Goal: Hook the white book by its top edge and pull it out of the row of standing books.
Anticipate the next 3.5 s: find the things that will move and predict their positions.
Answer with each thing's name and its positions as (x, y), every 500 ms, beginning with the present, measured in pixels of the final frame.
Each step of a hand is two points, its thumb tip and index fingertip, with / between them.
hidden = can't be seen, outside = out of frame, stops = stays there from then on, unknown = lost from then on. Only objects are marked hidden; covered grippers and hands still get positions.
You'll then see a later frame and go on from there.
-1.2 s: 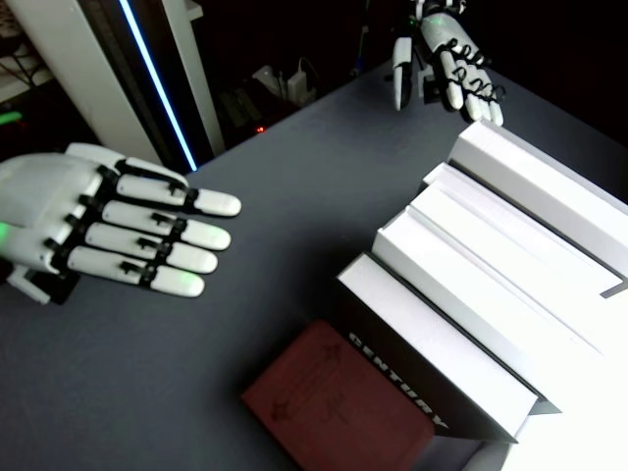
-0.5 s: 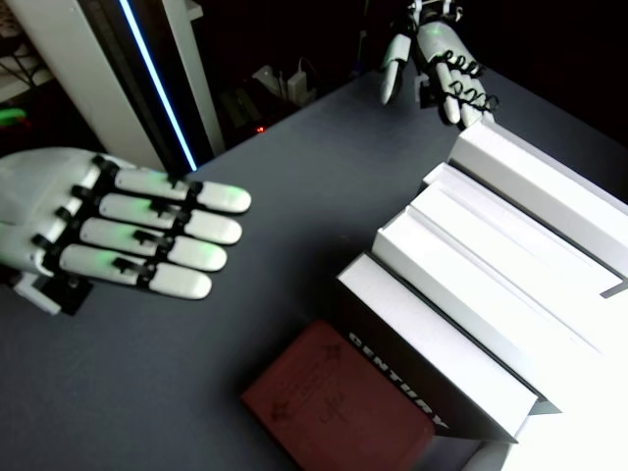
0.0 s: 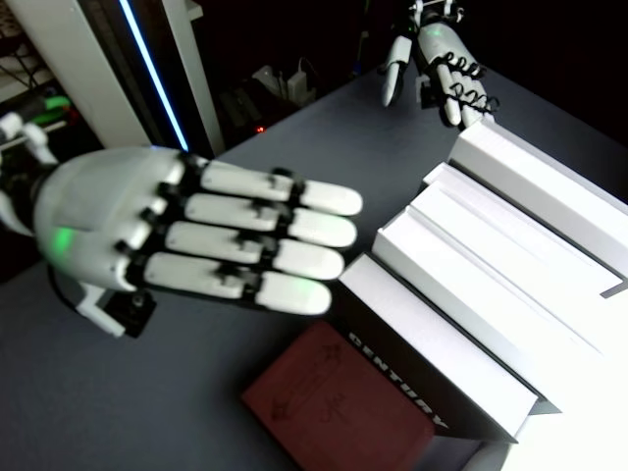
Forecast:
white hardcover book: (458, 317) (457, 317) (445, 307) (414, 285) (376, 275) (357, 268) stops
left robot hand: (267, 198)/(358, 203) (334, 202)/(437, 235) (325, 182)/(430, 216) (271, 154)/(359, 170) (218, 145)/(269, 183) (200, 156)/(240, 190) (173, 163)/(215, 200) (138, 180)/(153, 210)
right robot hand: (386, 104)/(455, 123) (384, 109)/(454, 129) (386, 110)/(458, 129) (389, 106)/(463, 121) (394, 100)/(468, 112) (396, 100)/(472, 109) (397, 97)/(475, 101) (396, 80)/(478, 80)

